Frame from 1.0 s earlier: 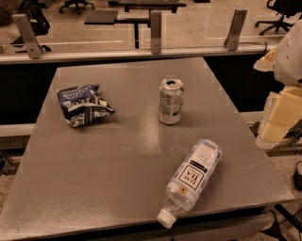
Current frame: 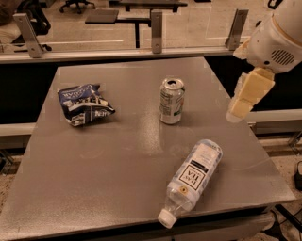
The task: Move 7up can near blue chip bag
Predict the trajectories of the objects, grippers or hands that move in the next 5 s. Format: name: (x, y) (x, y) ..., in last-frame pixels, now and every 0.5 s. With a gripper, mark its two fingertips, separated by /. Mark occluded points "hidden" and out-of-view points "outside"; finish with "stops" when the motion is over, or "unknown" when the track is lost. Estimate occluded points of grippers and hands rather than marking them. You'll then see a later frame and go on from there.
silver 7up can: (171, 101) (171, 101) (171, 101) (171, 101) (170, 100) (169, 97) (168, 93) (153, 79) (138, 76) (129, 83) (121, 90)
robot gripper with yellow fingers: (233, 118)/(232, 107) (210, 109)/(211, 98) (191, 108)/(192, 97) (176, 106)/(177, 94) (167, 104)/(168, 89) (161, 100)/(162, 84) (160, 95)/(160, 80) (145, 81)/(145, 66) (131, 77)/(130, 63) (122, 85)/(121, 70) (114, 92)/(113, 77)

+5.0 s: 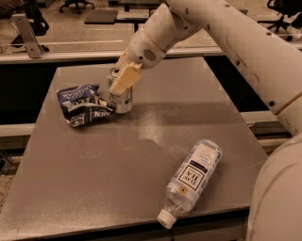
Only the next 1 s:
silver 7up can: (121, 90) (118, 94) (117, 98)
robot gripper with yellow fingers: (114, 92)/(113, 77) (110, 97)/(108, 82) (109, 103)/(101, 91)

